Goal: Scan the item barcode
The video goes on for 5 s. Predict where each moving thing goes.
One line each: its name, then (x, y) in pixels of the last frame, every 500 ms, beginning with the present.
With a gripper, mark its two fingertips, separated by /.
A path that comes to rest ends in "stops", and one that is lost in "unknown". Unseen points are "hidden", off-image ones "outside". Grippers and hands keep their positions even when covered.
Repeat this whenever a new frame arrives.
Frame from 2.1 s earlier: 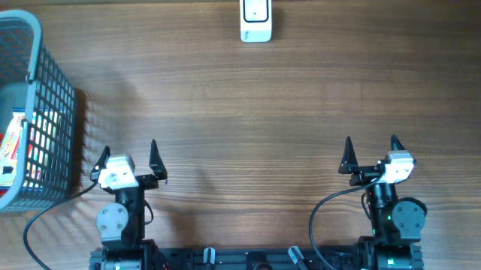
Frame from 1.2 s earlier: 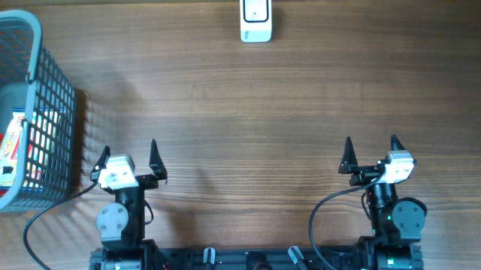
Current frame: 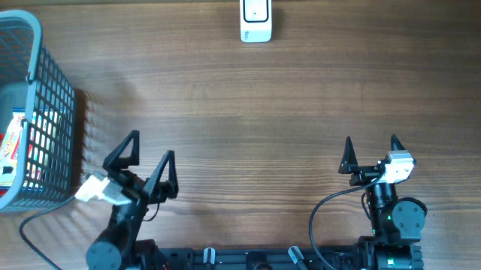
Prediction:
robot's left gripper: (136, 131)/(170, 149) (68, 67)/(122, 62) outside outside outside/(2, 129) outside/(5, 142) outside/(15, 147) (6, 186)/(24, 150) (14, 183)/(28, 153) (23, 168)/(23, 168) outside

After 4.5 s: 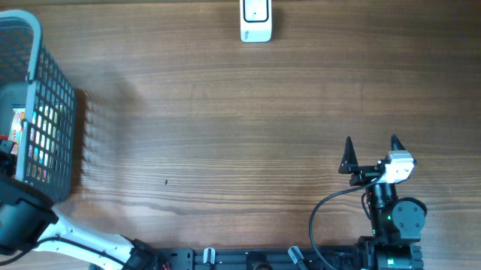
large white and yellow wipes pack: (26, 145) (26, 146) (26, 146) (28, 144) (31, 140) (31, 120) (3, 106) (7, 126) (8, 130) (11, 122) (18, 110)
robot's left gripper: (23, 168)/(23, 168) outside outside (19, 186)/(32, 150) (23, 165)/(29, 137) (22, 133)/(22, 133) outside outside (5, 147)/(13, 108) (22, 150)/(24, 115) (22, 131)/(21, 113)

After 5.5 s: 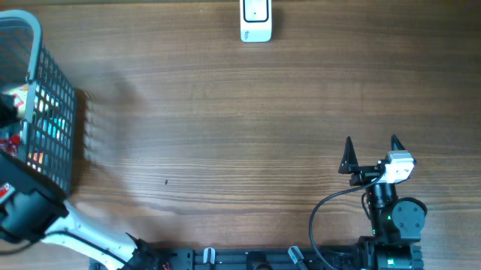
large white and yellow wipes pack: (18, 103) (29, 47) (130, 56) (222, 97) (226, 113) stops
small orange tissue pack: (35, 164) (35, 164) (35, 164) (35, 164) (35, 164) hidden (35, 164) (35, 164) hidden hidden (29, 62)
robot's left gripper: (16, 114)/(16, 114) outside (141, 58)/(141, 58) (220, 107)/(221, 107) (155, 76)/(185, 59) outside/(1, 58) outside (8, 175)/(29, 144) (36, 169)/(45, 154) (15, 149)/(16, 149) (37, 51)/(38, 50)

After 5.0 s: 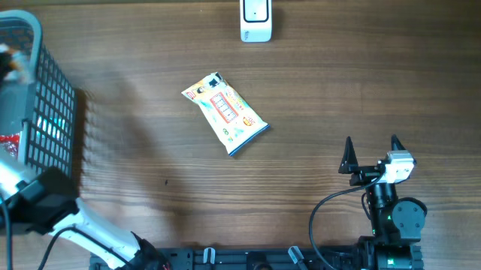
large white and yellow wipes pack: (226, 113) (226, 114) (225, 114) (225, 115) (221, 118) (217, 121) stops
small orange tissue pack: (17, 64) (135, 61) (190, 84) (219, 104) (220, 115) stops
small teal tissue pack: (48, 128) hidden (48, 128) (48, 128) (48, 128) (48, 128) (48, 128) (48, 128) (48, 128) (48, 128) (14, 96)
robot's left gripper: (26, 55)/(26, 55) (184, 65)/(187, 64) (195, 97)/(226, 89) (219, 99)/(226, 97) (199, 102)/(209, 99) (81, 42)/(118, 16) outside (8, 143)/(23, 105) (41, 147)/(52, 117) (53, 138)/(57, 127) (27, 116)/(27, 116)

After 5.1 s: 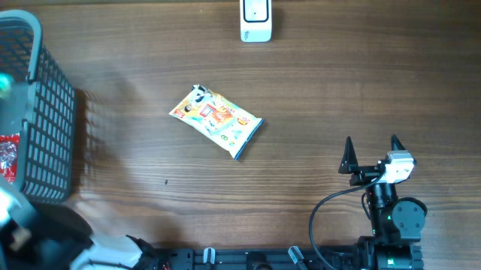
small teal tissue pack: (1, 85) hidden (238, 84) (262, 104) stops
robot's left gripper: outside (98, 53)/(98, 53) (235, 89)/(236, 89) (240, 106)/(273, 100) (93, 45)/(137, 23) outside outside/(4, 116) outside/(19, 135) (9, 172)/(35, 145) outside/(29, 150) outside/(15, 166)

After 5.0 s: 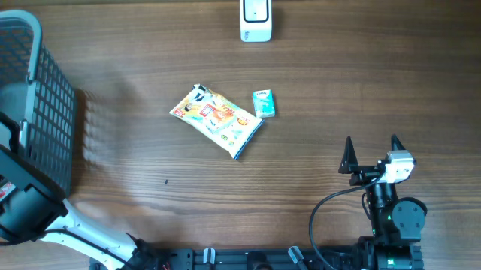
small orange tissue pack: (221, 116) (221, 116) hidden hidden hidden hidden (232, 121) stops
red Hacks candy bag: (5, 167) hidden hidden hidden (223, 108) (233, 102) (242, 97) stops
robot's left gripper: outside/(15, 166) (3, 180)/(3, 180) outside (111, 58)/(111, 58) (205, 120)/(226, 117) (245, 103)/(270, 97) (193, 92)/(223, 79) (83, 132)/(129, 110) (92, 178)/(133, 149) (105, 174)/(145, 147) (105, 174)/(145, 147)

